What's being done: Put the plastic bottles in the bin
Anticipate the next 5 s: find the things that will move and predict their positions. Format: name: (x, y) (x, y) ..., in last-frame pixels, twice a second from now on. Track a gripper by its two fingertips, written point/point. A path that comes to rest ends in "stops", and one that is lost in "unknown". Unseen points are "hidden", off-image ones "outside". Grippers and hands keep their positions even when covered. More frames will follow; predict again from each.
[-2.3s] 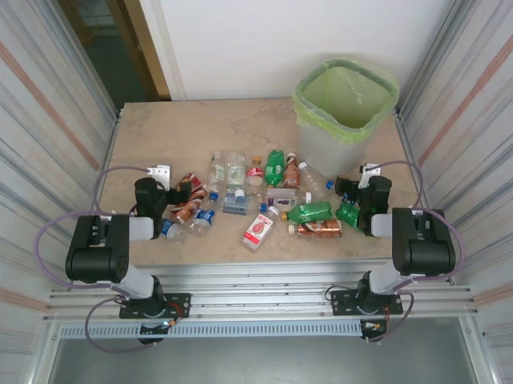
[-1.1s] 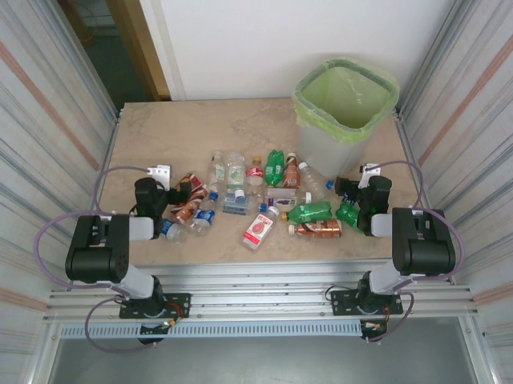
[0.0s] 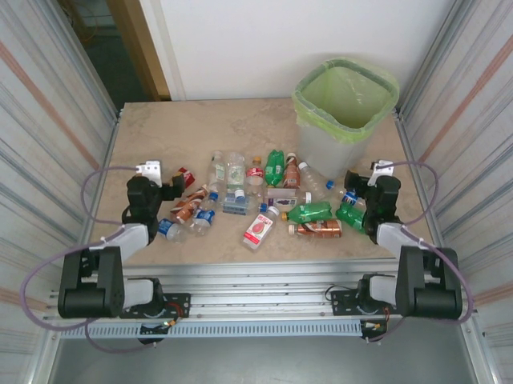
red and gold label bottle: (180, 185) (180, 185) (180, 185) (180, 184) (180, 184) (180, 180) (181, 163) (193, 150) (214, 154) (219, 155) (230, 147)
robot's left gripper: (149, 173)/(177, 173) (141, 173)/(169, 167) (157, 166)/(184, 169) (167, 181)/(191, 189) (167, 183)/(187, 189) (172, 183)/(185, 187) (171, 156)/(185, 159) (196, 149)/(207, 155) (217, 151)/(226, 161) (225, 154)/(233, 165) (215, 145)/(234, 164)
robot's right gripper: (354, 171)/(382, 175) (375, 174)/(404, 185) (384, 180)/(411, 197) (376, 179)/(402, 196) (374, 179)/(401, 196) (374, 179)/(401, 195) (349, 155)/(377, 167) (263, 144)/(287, 140) (220, 151)/(241, 140) (212, 149)/(226, 143) (214, 145)/(227, 140)

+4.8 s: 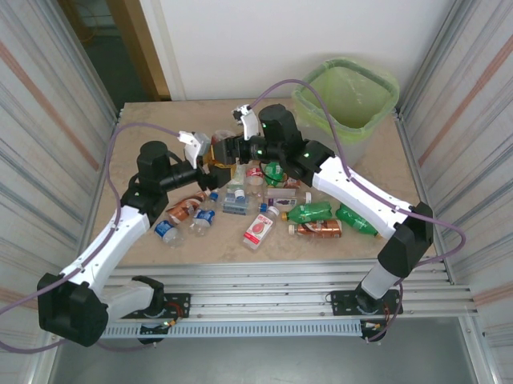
red and gold label bottle: (222, 155) (253, 126) (318, 78) (343, 92) (339, 106) hidden hidden hidden hidden hidden hidden
robot's left gripper: (222, 151)/(235, 166) (198, 144)/(222, 161) (174, 166)/(201, 174) (158, 181)/(187, 181) (151, 194)/(179, 188) (146, 203)/(174, 194) (138, 218)/(164, 203) (140, 228)/(165, 211) (142, 232)/(167, 215) (150, 242)/(173, 225) (156, 245)/(175, 229)
robot's right gripper: (212, 148)/(225, 142) (241, 116)/(256, 113) (319, 61)/(337, 62) (338, 81)/(354, 84) (330, 97)/(345, 98) (327, 112)/(343, 114) (326, 106)/(350, 107) (330, 97)/(357, 98) (336, 82)/(367, 82) (338, 87)/(371, 86) (335, 87)/(369, 86)

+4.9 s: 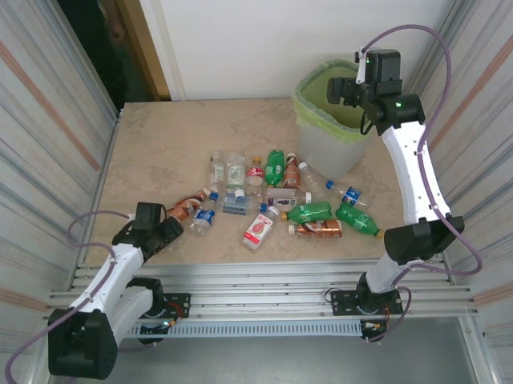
blue label Pepsi bottle: (163, 233) (157, 235) (153, 228) (144, 208) (164, 183) (194, 162) (208, 154) (210, 153) (227, 140) (266, 111) (303, 89)
robot's left gripper: (156, 243)/(175, 228) (156, 247)/(172, 233) (156, 245)/(168, 234) (147, 220)/(160, 209) (164, 195)/(176, 187) (203, 169)/(215, 170) (214, 161)/(225, 165) (216, 158)/(227, 163) (214, 158)/(228, 163) (199, 160)/(221, 167) (193, 167)/(216, 173)
robot's right gripper: (337, 86)/(370, 86) (334, 86)/(368, 85) (330, 87)/(364, 85) (326, 90)/(362, 87) (293, 104)/(325, 100) (232, 130)/(254, 124) (207, 143)/(224, 135) (198, 144)/(209, 139) (198, 146)/(207, 142) (233, 115)/(244, 113) (306, 70)/(320, 71)

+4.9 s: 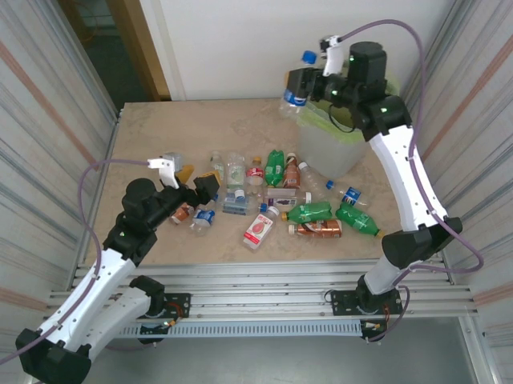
blue label Pepsi bottle: (297, 87) (328, 95) (347, 105) (349, 113) hidden hidden hidden hidden hidden hidden hidden
robot's left gripper: (194, 167)/(217, 173) (191, 168)/(215, 173) (190, 169)/(214, 174) (186, 173)/(212, 177) (181, 181)/(208, 184) (178, 187)/(207, 190) (183, 209)/(209, 210) (188, 222)/(212, 222) (191, 223)/(214, 223) (192, 223)/(212, 223) (197, 222)/(213, 222)
robot's right gripper: (289, 76)/(302, 75) (337, 68)/(352, 70) (338, 96)/(353, 96) (337, 110)/(353, 110) (334, 108)/(355, 107) (339, 87)/(369, 87) (345, 97)/(379, 98) (346, 113)/(382, 117) (341, 122)/(376, 126) stops

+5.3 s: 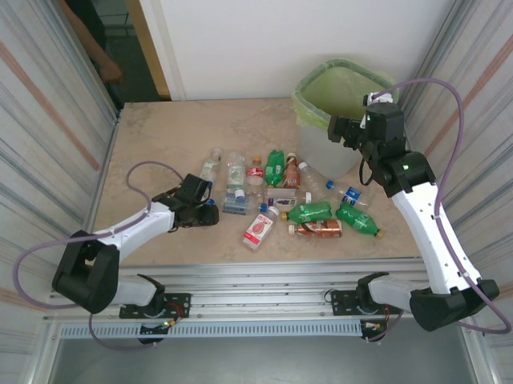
blue label Pepsi bottle: (204, 205) (206, 191) (214, 170) (223, 158) (224, 156) (223, 156) (224, 157) (241, 140) (289, 97) (329, 74) hidden
robot's left gripper: (198, 217)/(214, 217) (198, 205)/(214, 205) (212, 176)/(226, 179) (220, 165)/(233, 171) (222, 163)/(235, 169) (220, 164)/(233, 169) (217, 164)/(236, 170) (208, 161)/(232, 170) (197, 167)/(223, 175) (191, 170)/(218, 176) (188, 173)/(215, 179)
robot's right gripper: (339, 120)/(374, 125) (331, 120)/(366, 123) (276, 125)/(303, 123) (231, 137)/(252, 134) (214, 146)/(230, 143) (212, 148)/(221, 148) (214, 149)/(223, 149) (229, 140)/(238, 139) (283, 79)/(294, 77) (342, 59)/(354, 60) (336, 80)/(346, 83)

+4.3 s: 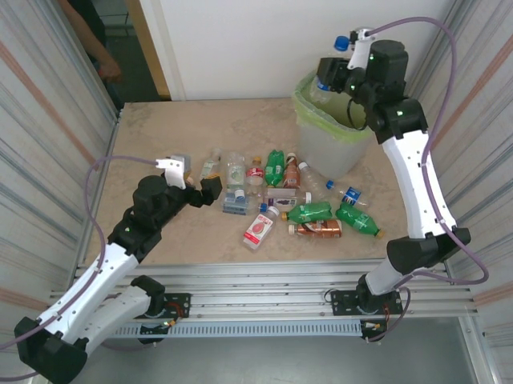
brown coffee bottle: (175, 198) (175, 198) (175, 198) (175, 198) (175, 198) (175, 198) (175, 198) (175, 199) (175, 196) (178, 183) (192, 168)
robot's left gripper: (192, 169)/(219, 175) (190, 171)/(217, 177) (184, 176)/(212, 181) (175, 183)/(204, 185) (164, 182)/(194, 183) (162, 188)/(191, 188) (159, 196)/(187, 196) (160, 202)/(186, 203) (165, 207)/(184, 207) (169, 202)/(184, 202) (187, 181)/(202, 181)
robot's right gripper: (323, 62)/(335, 62) (342, 72)/(352, 74) (330, 87)/(342, 91) (327, 88)/(345, 94) (339, 80)/(367, 87) (355, 107)/(386, 116) (367, 119)/(400, 130) (367, 122)/(401, 134) (369, 122)/(402, 135) (361, 123)/(393, 135) (333, 118)/(361, 128)

